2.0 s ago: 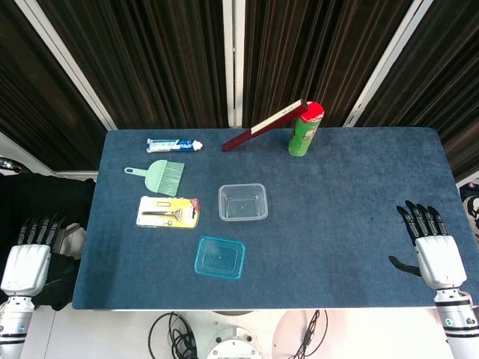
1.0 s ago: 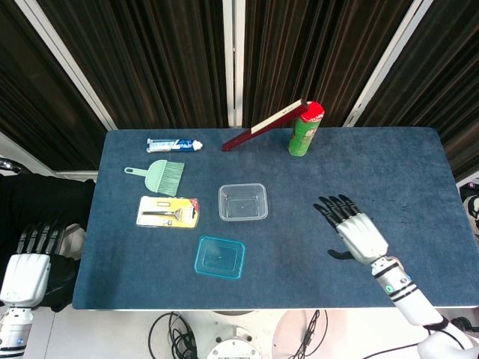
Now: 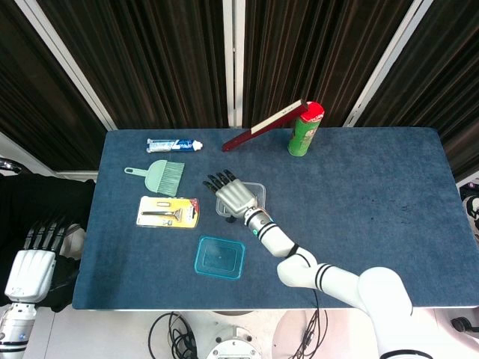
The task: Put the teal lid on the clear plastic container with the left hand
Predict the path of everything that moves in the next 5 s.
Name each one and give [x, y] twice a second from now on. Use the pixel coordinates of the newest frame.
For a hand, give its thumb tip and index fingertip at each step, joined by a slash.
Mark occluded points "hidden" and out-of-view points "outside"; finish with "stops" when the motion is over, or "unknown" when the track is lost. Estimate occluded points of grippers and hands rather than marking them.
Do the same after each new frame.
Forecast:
teal plastic lid: [220, 257] [220, 257] [220, 257] [220, 257] [220, 257] [220, 257] [220, 257] [219, 256] [215, 239] [245, 209] [252, 199]
left robot hand: [79, 274]/[72, 221] [79, 275]/[73, 222] [123, 264]/[134, 217] [176, 277]/[206, 238] [201, 283]/[230, 241] [207, 280]/[232, 236] [209, 280]/[233, 236] [206, 277]/[230, 235] [201, 261]/[224, 217] [227, 227]/[258, 189] [237, 214]/[268, 180]
right robot hand: [226, 220]/[203, 182] [216, 216]/[194, 176] [291, 223]/[274, 176] [370, 240]/[372, 187] [379, 247]/[381, 194] [381, 248]/[384, 196] [384, 249]/[388, 197] [386, 250]/[391, 199] [388, 254]/[395, 201] [392, 257]/[401, 205] [395, 257]/[406, 204]

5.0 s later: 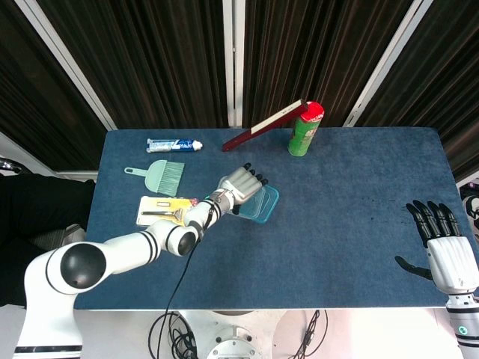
teal plastic lid: [252, 199] [246, 197] [242, 196] [239, 197] stops
left robot hand: [237, 214]/[268, 180] [233, 212]/[260, 177] [230, 212]/[255, 176] [227, 213]/[252, 176] [226, 213]/[250, 173] [220, 217]/[245, 176] [214, 220]/[237, 181] [214, 225]/[237, 186] [215, 231]/[239, 192] [207, 241]/[233, 203] [202, 242]/[227, 205]
right robot hand: [395, 257]/[406, 204] [394, 256]/[405, 203] [396, 257]/[406, 204] [395, 257]/[406, 204] [395, 258]/[406, 205] [393, 258]/[403, 206] [392, 259]/[402, 207] [392, 261]/[402, 208] [393, 263]/[404, 210] [391, 264]/[401, 211] [389, 263]/[398, 211]
human hand on the right: outside outside outside outside outside outside [7, 170]/[18, 161] [24, 190]/[40, 180] [39, 216]/[60, 210] [38, 224]/[54, 221] [36, 228]/[49, 227]

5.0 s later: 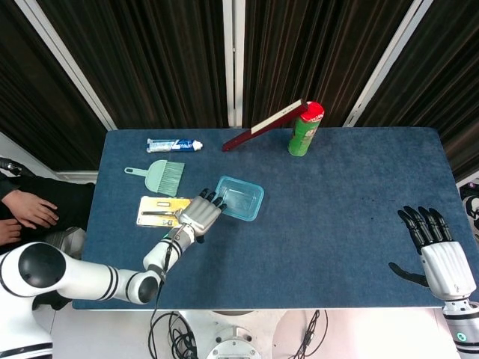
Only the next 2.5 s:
left robot hand: [202, 242]/[227, 205] [210, 243]/[235, 205] [224, 247]/[253, 212] [221, 245]/[250, 211] [213, 243]/[237, 207] [153, 224]/[160, 182]
right robot hand: [388, 263]/[397, 211] [390, 264]/[401, 211] [392, 264]/[402, 211] [390, 263]/[400, 211] [392, 263]/[402, 211] [400, 263]/[415, 210]

